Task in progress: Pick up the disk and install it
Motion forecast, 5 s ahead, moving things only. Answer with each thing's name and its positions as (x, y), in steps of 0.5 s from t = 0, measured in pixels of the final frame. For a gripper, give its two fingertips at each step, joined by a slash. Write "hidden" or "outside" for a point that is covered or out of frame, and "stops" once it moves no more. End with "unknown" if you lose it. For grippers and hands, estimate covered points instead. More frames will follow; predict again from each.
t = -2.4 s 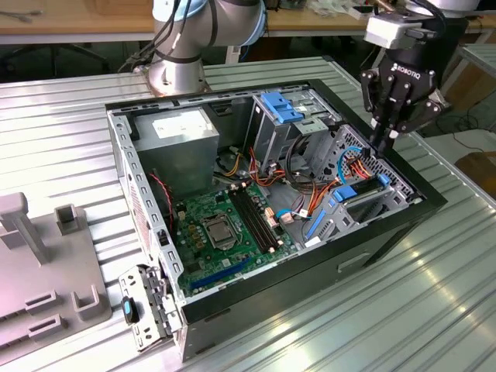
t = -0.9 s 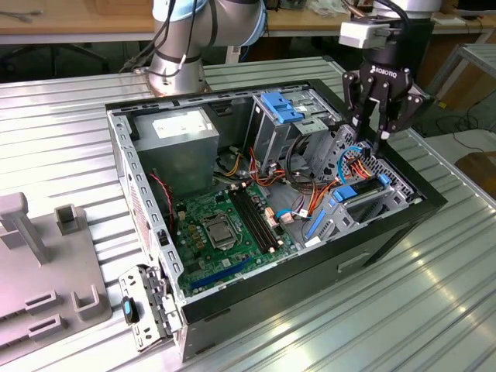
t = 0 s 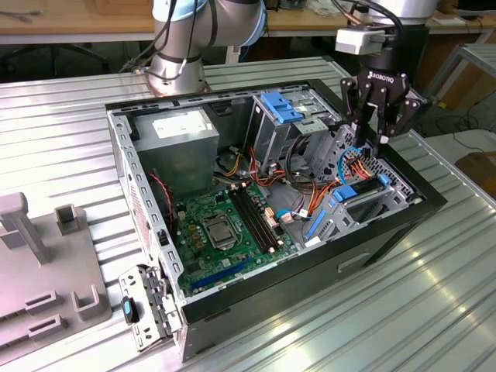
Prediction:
gripper: (362, 144)/(380, 152) (363, 146)/(378, 153) (369, 149)/(372, 151) (369, 150)/(373, 152) (365, 150)/(368, 152) (364, 154)/(367, 156) (369, 161)/(372, 163) (372, 166)/(376, 168) stops

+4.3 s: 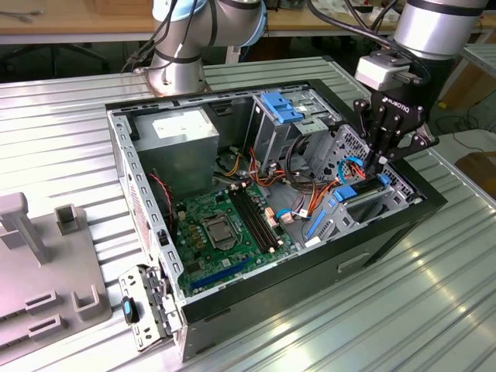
gripper: (373, 166)/(376, 168) (372, 166)/(376, 168) (371, 166)/(374, 168) (370, 168)/(373, 170) (369, 169)/(372, 172) (366, 169)/(369, 172) (368, 172)/(371, 175) stops

